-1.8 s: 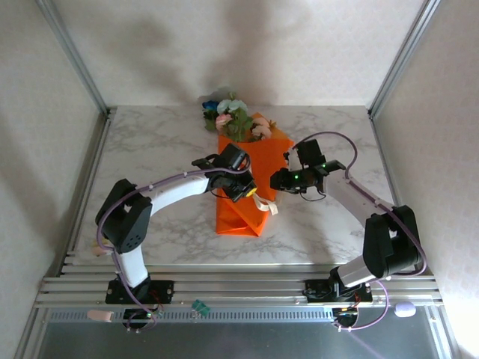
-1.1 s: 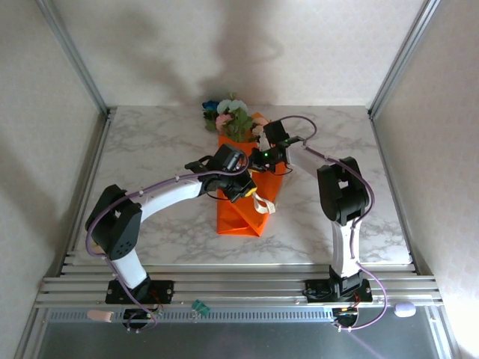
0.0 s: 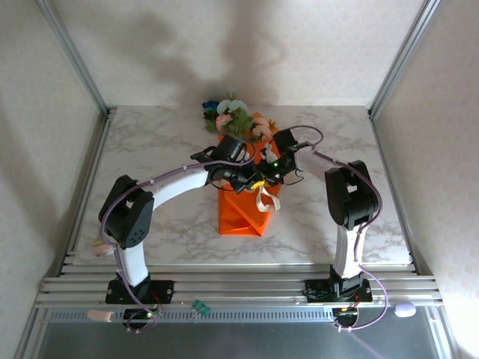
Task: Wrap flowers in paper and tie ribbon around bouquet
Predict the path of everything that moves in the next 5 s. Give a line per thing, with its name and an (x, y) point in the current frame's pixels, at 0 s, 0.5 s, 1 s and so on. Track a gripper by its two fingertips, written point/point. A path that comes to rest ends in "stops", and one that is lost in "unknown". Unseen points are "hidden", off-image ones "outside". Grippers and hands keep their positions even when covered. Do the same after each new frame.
robot's left gripper: (262, 182)/(262, 182) (266, 177)/(266, 177) (254, 173)/(254, 173) (255, 173)/(255, 173) (257, 169)/(257, 169) (251, 168)/(260, 161) (243, 167)/(249, 165) (239, 176)/(251, 181) (239, 175)/(250, 183) (246, 180)/(246, 180) (245, 185)/(245, 185)
robot's right gripper: (249, 182)/(256, 184) (261, 174)/(271, 177) (272, 163)/(285, 168) (261, 187)/(274, 184) (253, 179)/(265, 176) (259, 177)/(262, 177) (260, 176)/(260, 176) (259, 178)/(260, 178) (259, 178)/(260, 178) (260, 178)/(262, 178) (268, 161)/(279, 166)

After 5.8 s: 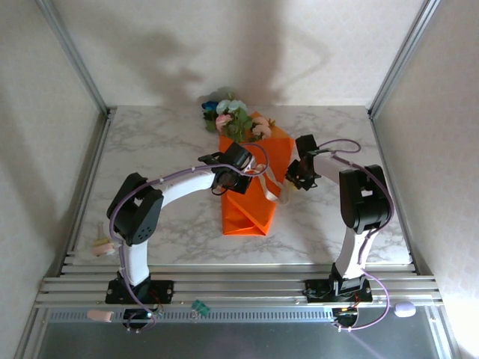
cream ribbon: (266, 182) (263, 177) (261, 173) (257, 171) (260, 181) (257, 187) stops
robot's left gripper: (244, 185)/(244, 185) (233, 176)/(233, 176) (214, 181)/(214, 181) (190, 179)/(190, 179) (178, 169)/(178, 169) (181, 168)/(190, 165) (203, 182)/(212, 167) (215, 184)/(223, 172) (219, 178)/(225, 172) (223, 175)/(225, 173) (218, 177)/(229, 170)
robot's right gripper: (290, 181)/(293, 184) (306, 160)/(306, 160) (330, 123)/(331, 124) (348, 135)/(348, 135) (351, 168)/(351, 168) (328, 183)/(336, 192) (301, 175)/(310, 186) (282, 184)/(287, 197) (282, 187)/(284, 197) (284, 191)/(284, 192) (284, 190)/(284, 190)

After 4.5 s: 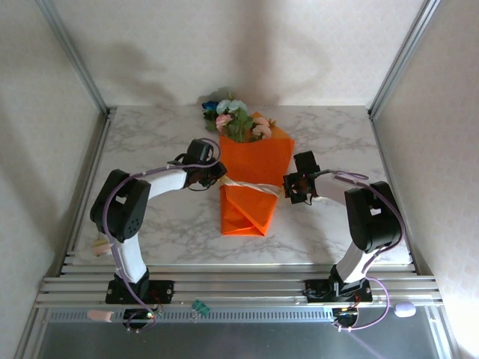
flower bouquet in orange paper: (248, 165) (248, 165) (248, 165) (248, 165) (245, 164) (242, 162) (240, 161) stops
robot's left gripper: (223, 175)/(225, 172) (218, 177)/(229, 170) (221, 183)/(228, 180) (223, 177)/(223, 176) (221, 176)/(221, 176) (200, 169)/(200, 169) (186, 174)/(186, 174) (182, 172)/(182, 172) (179, 181)/(185, 168) (219, 192)/(223, 176) (217, 191)/(220, 179)
robot's right gripper: (284, 191)/(284, 192) (284, 190)/(284, 190) (284, 190)/(284, 191) (284, 191)/(284, 191) (285, 191)/(285, 191) (294, 186)/(294, 186) (312, 184)/(312, 185) (323, 181)/(323, 181) (311, 175)/(314, 184) (282, 179)/(285, 192) (270, 179)/(271, 190)

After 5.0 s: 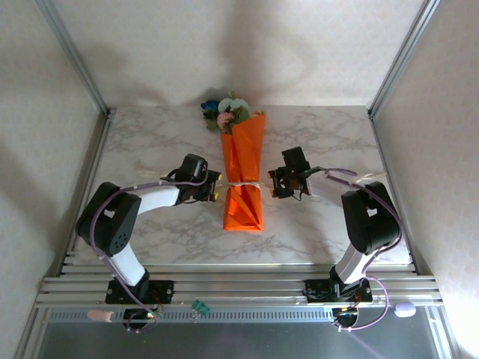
flower bouquet in orange paper: (239, 159) (241, 156) (242, 154) (242, 152) (243, 154) (249, 156) stops
cream ribbon: (254, 185) (254, 180) (254, 176) (253, 173) (251, 175) (255, 178) stops
robot's left gripper: (217, 191)/(220, 179) (219, 178)/(219, 178) (201, 168)/(201, 168) (198, 167)/(198, 167) (193, 172)/(193, 172) (190, 179)/(190, 170) (235, 192)/(239, 175) (241, 179)/(241, 179) (229, 180)/(229, 180) (212, 177)/(212, 177) (230, 190)/(232, 178)
robot's right gripper: (269, 179)/(271, 190) (270, 180)/(270, 180) (286, 170)/(286, 170) (273, 151)/(273, 152) (290, 168)/(290, 169) (293, 175)/(293, 175) (289, 174)/(289, 174) (289, 174)/(289, 174) (290, 171)/(290, 172) (299, 175)/(299, 175) (289, 177)/(289, 178)

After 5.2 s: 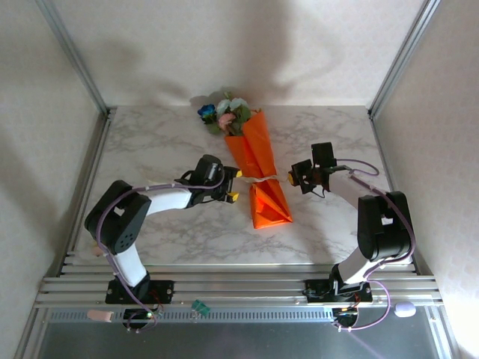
robot's left gripper: (237, 192)/(240, 176) (244, 189)/(246, 179) (243, 177)/(243, 177) (227, 174)/(227, 174) (214, 174)/(214, 174) (211, 176)/(211, 176) (211, 177)/(211, 177) (210, 178)/(210, 178) (213, 174)/(213, 174) (221, 180)/(220, 166) (179, 179)/(183, 164)
robot's right gripper: (289, 177)/(289, 178) (289, 177)/(289, 178) (289, 178)/(290, 178) (291, 176)/(291, 177) (293, 175)/(293, 176) (296, 179)/(296, 179) (298, 181)/(298, 181) (302, 182)/(302, 182) (303, 184)/(303, 184) (302, 171)/(307, 182) (222, 165)/(233, 164)

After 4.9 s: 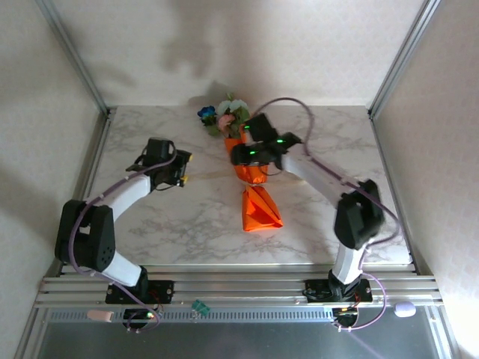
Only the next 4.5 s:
cream ribbon: (249, 182) (249, 182) (249, 182) (252, 180) (262, 175) (265, 173) (264, 172) (266, 171) (271, 172) (275, 174)
robot's left gripper: (186, 175)/(190, 160) (178, 183)/(182, 170) (178, 184)/(180, 177) (182, 175)/(182, 175) (218, 146)/(218, 146) (229, 144)/(229, 144) (229, 141)/(229, 141) (235, 140)/(235, 140) (254, 146)/(254, 146) (262, 162)/(265, 153)
robot's right gripper: (235, 159)/(247, 159) (218, 170)/(228, 167) (223, 170)/(233, 167) (224, 166)/(235, 163) (238, 152)/(249, 151) (233, 165)/(245, 161) (227, 159)/(238, 156) (241, 148)/(242, 147) (264, 154)/(264, 154) (283, 159)/(284, 159)

